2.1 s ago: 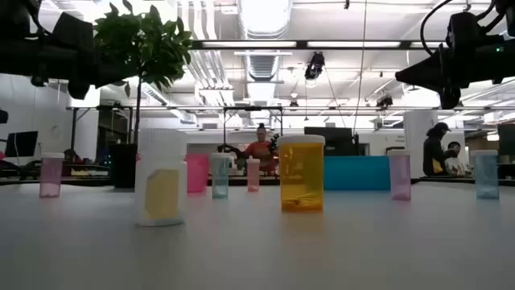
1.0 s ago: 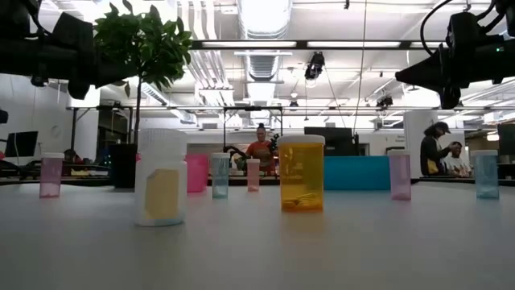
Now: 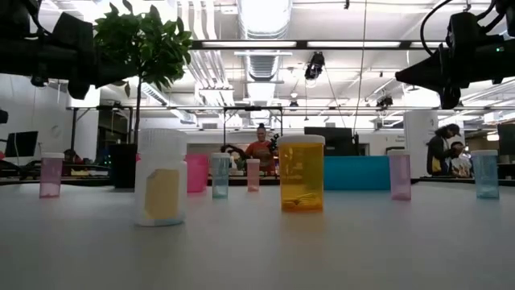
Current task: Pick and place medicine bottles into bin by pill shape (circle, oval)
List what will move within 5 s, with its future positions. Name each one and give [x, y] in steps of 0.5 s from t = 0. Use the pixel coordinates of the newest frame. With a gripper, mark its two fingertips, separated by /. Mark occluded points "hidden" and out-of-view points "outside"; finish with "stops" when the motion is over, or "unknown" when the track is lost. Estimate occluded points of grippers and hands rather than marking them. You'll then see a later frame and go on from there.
robot's left gripper: [138, 78]/[138, 78] [138, 78]/[138, 78] [138, 78]/[138, 78] [138, 78]/[138, 78] [138, 78]/[138, 78] [138, 66]/[138, 66] [138, 57]/[138, 57] [141, 26]/[141, 26] [142, 27]/[142, 27] [138, 20]/[138, 20] [140, 20]/[140, 20]
robot's right gripper: [394, 89]/[394, 89] [394, 89]/[394, 90] [394, 89]/[394, 89] [394, 89]/[394, 89] [394, 89]/[394, 89] [394, 92]/[394, 92] [388, 64]/[388, 64] [369, 54]/[369, 54] [350, 47]/[350, 47] [347, 45]/[347, 45] [389, 74]/[389, 74]

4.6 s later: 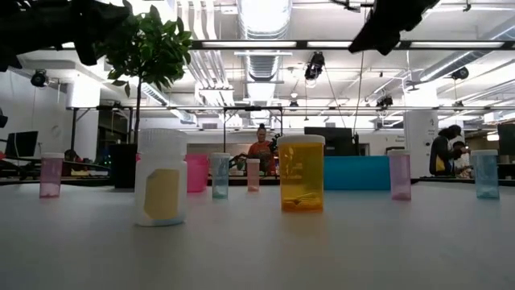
translucent purple pill bottle: [400, 175] [400, 175] [400, 175] [400, 175] [400, 175] [400, 175] [386, 152] [372, 150] [357, 156] [343, 162] hidden
robot's left gripper: [137, 17]/[137, 17] [137, 14]/[137, 14] [134, 10]/[134, 10] stops
robot's right gripper: [353, 52]/[353, 52] [397, 80]/[397, 80] [419, 104]/[420, 104] [388, 129]/[408, 130] [386, 154]/[409, 151] [392, 158]/[403, 156] [382, 141]/[392, 140] [334, 108]/[341, 109] [341, 126]/[347, 126] [343, 149]/[348, 148] [340, 161]/[345, 160]

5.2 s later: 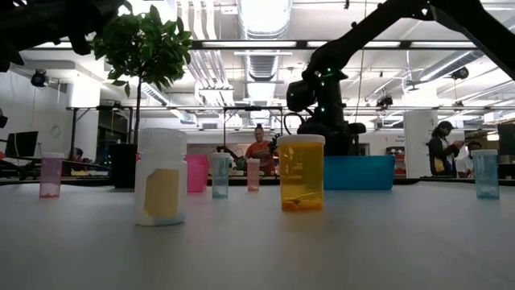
robot's left gripper: [132, 7]/[132, 7] [132, 7]/[132, 7] [132, 7]/[132, 7] [138, 13]/[138, 13] [147, 11]/[147, 11] outside outside outside outside outside [295, 38]/[295, 38]
robot's right gripper: [335, 161]/[342, 160] [331, 156]/[341, 154] [318, 119]/[328, 120] [311, 87]/[313, 92] [340, 27]/[337, 32] outside/[362, 2] outside outside outside outside outside

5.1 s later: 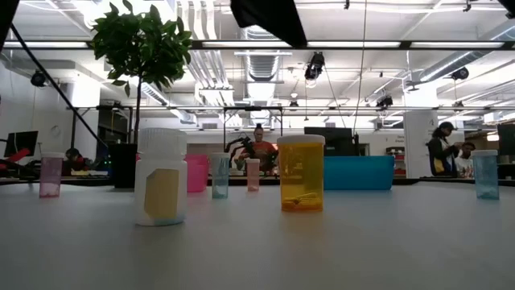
large amber pill bottle: [302, 173] [302, 173] [302, 173] [302, 173] [302, 173] [302, 173] [302, 173] [302, 171] [256, 115] [209, 108] [195, 145]
robot's left gripper: [301, 49]/[301, 49] [319, 84]/[319, 84] [309, 101]/[316, 90] [314, 118]/[328, 98] [305, 131]/[313, 121] [302, 140]/[309, 136] [307, 151]/[315, 147] [305, 150]/[310, 148] [273, 81]/[276, 72] [208, 100]/[215, 101] [191, 137]/[204, 138]

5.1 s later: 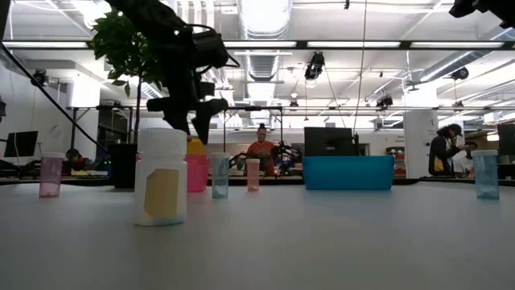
large amber pill bottle: [194, 152] [190, 160] [189, 164] hidden hidden hidden hidden hidden hidden hidden hidden
robot's left gripper: [190, 140]/[203, 141] [183, 146]/[197, 149] [185, 151]/[199, 152] [185, 157]/[199, 159] [184, 157]/[201, 159] [186, 137]/[202, 139] [215, 86]/[228, 81] [232, 28]/[227, 16] [221, 26]/[210, 14] [193, 10]/[181, 2] [172, 15]/[167, 14]
robot's right gripper: outside outside outside outside outside outside outside [358, 10]/[353, 19] [325, 41]/[322, 49] [302, 73]/[303, 78] [273, 83]/[277, 85]

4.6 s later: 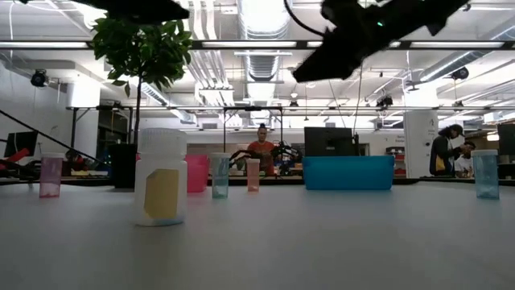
robot's left gripper: [187, 13]/[179, 9] [171, 13]/[165, 11] [170, 18]/[165, 14] [169, 19]/[163, 15] [169, 19]/[164, 16] stops
robot's right gripper: [294, 74]/[297, 78] [268, 87]/[273, 88] [257, 83]/[263, 85] [257, 86]/[265, 90] [254, 103]/[263, 104] [258, 121]/[268, 123] [249, 134]/[262, 137] [248, 153]/[261, 153] [251, 156]/[264, 155] stops

